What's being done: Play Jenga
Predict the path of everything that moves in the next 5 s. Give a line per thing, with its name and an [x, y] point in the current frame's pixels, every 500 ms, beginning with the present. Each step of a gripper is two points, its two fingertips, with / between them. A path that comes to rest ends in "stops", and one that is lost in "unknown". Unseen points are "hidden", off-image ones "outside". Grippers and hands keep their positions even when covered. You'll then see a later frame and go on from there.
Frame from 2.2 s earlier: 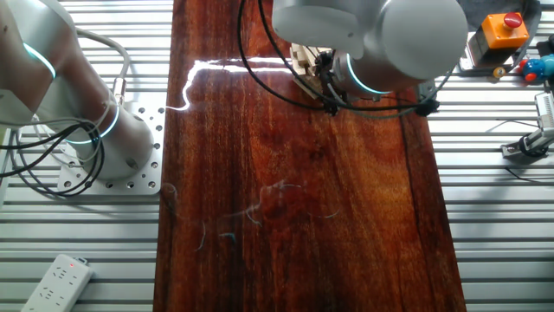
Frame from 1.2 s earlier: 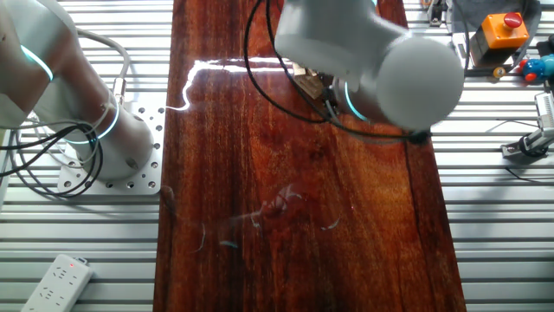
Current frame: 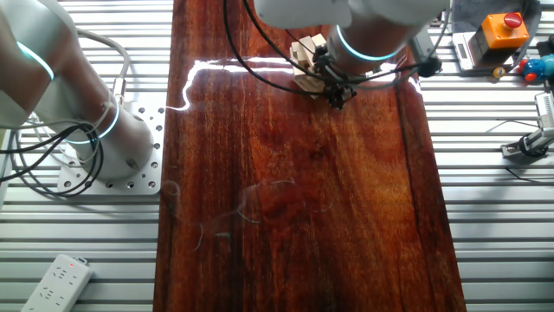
gripper: [319, 75]/[329, 100] [320, 77]/[331, 102] [316, 79]/[332, 107] [313, 78]/[332, 108] [313, 78]/[332, 108] [314, 78]/[331, 108] [316, 77]/[330, 109] stops

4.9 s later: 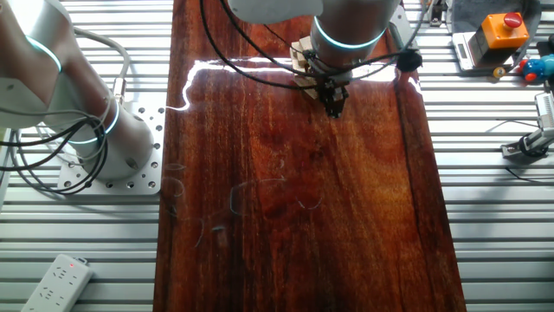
gripper: [317, 77]/[328, 110] [319, 87]/[327, 117] [319, 89]/[327, 124] [321, 101]/[327, 127] [322, 100]/[329, 130] [320, 96]/[330, 132] [320, 88]/[330, 122] [316, 87]/[325, 122] [311, 89]/[321, 123] [309, 86]/[318, 120] [309, 84]/[318, 118]

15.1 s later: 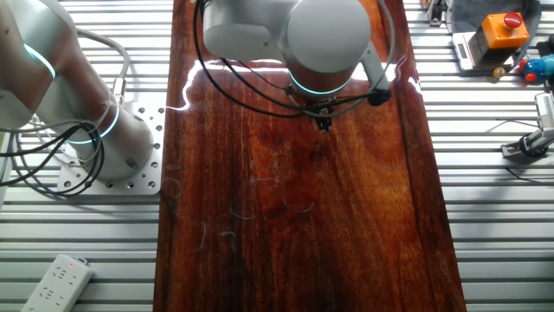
gripper: [303, 82]/[320, 121] [300, 76]/[315, 115] [296, 68]/[309, 108] [300, 55]/[310, 95] [298, 53]/[311, 93] [295, 56]/[310, 96] [290, 57]/[306, 97] [292, 59]/[311, 99] [297, 57]/[323, 94] [317, 52]/[347, 82] [338, 50]/[364, 75]

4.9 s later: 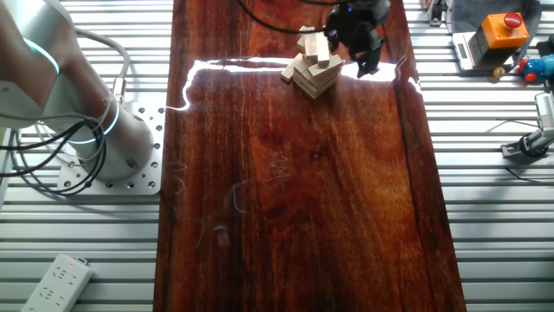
gripper: [335, 49]/[362, 75] [353, 66]/[366, 79] [359, 76]/[360, 77] [359, 83]/[359, 83] [360, 83]/[360, 83] [359, 83]/[359, 83] [359, 82]/[359, 82] [359, 82]/[359, 82] [359, 83]/[359, 83] [360, 85]/[360, 85] [367, 114]/[367, 114]

